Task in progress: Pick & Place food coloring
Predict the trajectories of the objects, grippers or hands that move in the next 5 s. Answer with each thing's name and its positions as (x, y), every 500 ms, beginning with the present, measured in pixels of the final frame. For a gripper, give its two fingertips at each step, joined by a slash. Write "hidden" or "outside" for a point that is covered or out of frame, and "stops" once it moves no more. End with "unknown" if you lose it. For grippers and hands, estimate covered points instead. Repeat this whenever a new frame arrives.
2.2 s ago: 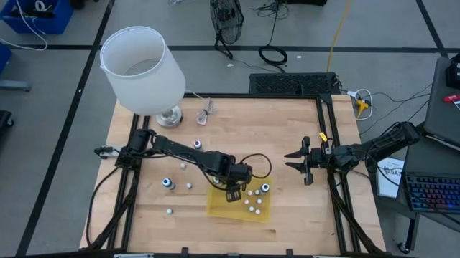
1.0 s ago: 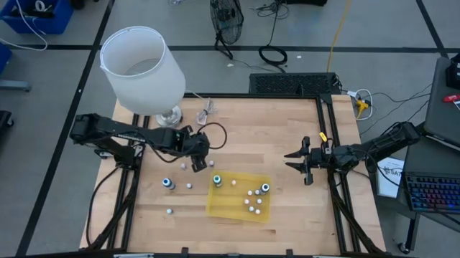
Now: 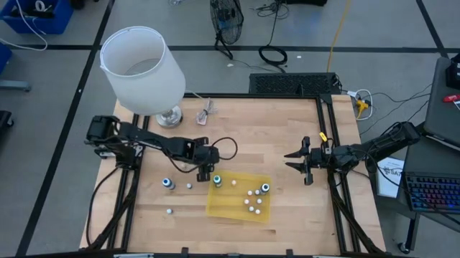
robot's left gripper: (213, 157)/(213, 166) (213, 159)/(213, 168) (213, 161)/(213, 167) (212, 160)/(213, 166) (212, 161)/(213, 167) (213, 160)/(213, 166) (213, 162)/(213, 164) (212, 156)/(213, 159) (222, 160)/(222, 163) (241, 181)/(240, 184) (243, 190)/(243, 193)

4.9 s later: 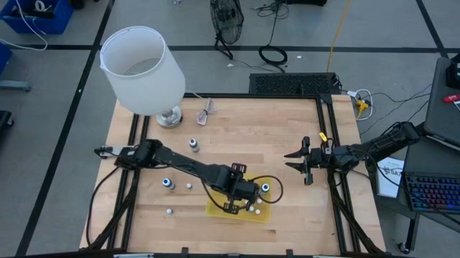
robot's left gripper: (242, 188)/(241, 191) (242, 193)/(242, 196) (240, 192)/(240, 197) (243, 189)/(242, 199) (224, 155)/(224, 164) (188, 133)/(194, 140) (189, 133)/(197, 141) (190, 138)/(198, 147) (191, 141)/(198, 149) (192, 140)/(199, 148) (193, 141)/(197, 146)

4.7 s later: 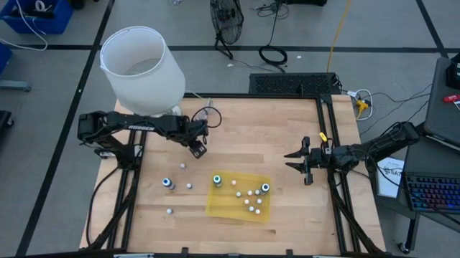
purple food coloring bottle: hidden hidden (219, 184) hidden hidden hidden hidden hidden hidden (213, 207) (213, 207)
robot's left gripper: (193, 140)/(198, 146) (200, 142)/(203, 147) (219, 176)/(221, 184) (217, 197)/(219, 204) (215, 204)/(217, 211) (212, 201)/(215, 208) (214, 197)/(220, 213) (199, 180)/(206, 198) (199, 174)/(206, 189) (183, 158)/(192, 169) (164, 170)/(174, 178)

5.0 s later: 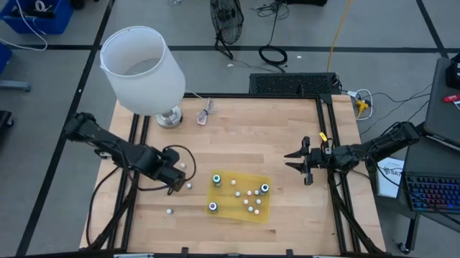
blue food coloring bottle: hidden hidden hidden hidden hidden (199, 185) (221, 186) hidden hidden hidden hidden
robot's left gripper: (164, 170)/(174, 178) (166, 177)/(176, 184) (164, 182)/(173, 189) (167, 185)/(175, 191) (169, 184)/(174, 188) (194, 178)/(197, 184) (224, 185)/(226, 193) (227, 188)/(229, 195) (228, 182)/(230, 188) (226, 181)/(231, 195) (208, 162)/(215, 179)

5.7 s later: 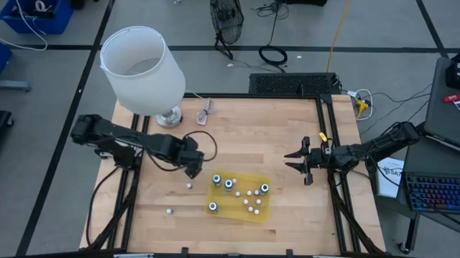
robot's left gripper: (182, 154)/(193, 165) (178, 160)/(189, 170) (178, 159)/(189, 169) (179, 161)/(188, 168) (181, 162)/(186, 166) (181, 161)/(187, 166) (183, 163)/(186, 166) (183, 164)/(185, 167) (197, 166)/(198, 167) (223, 184)/(224, 187) (239, 205)/(239, 208)

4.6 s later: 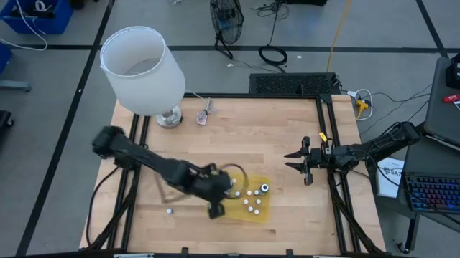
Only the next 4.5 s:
robot's left gripper: (228, 190)/(228, 193) (239, 206)/(239, 209) (238, 206)/(238, 209) (237, 204)/(239, 215) (223, 189)/(225, 200) (190, 179)/(195, 187) (184, 176)/(191, 185) (187, 181)/(193, 189) (186, 181)/(191, 188) (190, 184)/(193, 189)

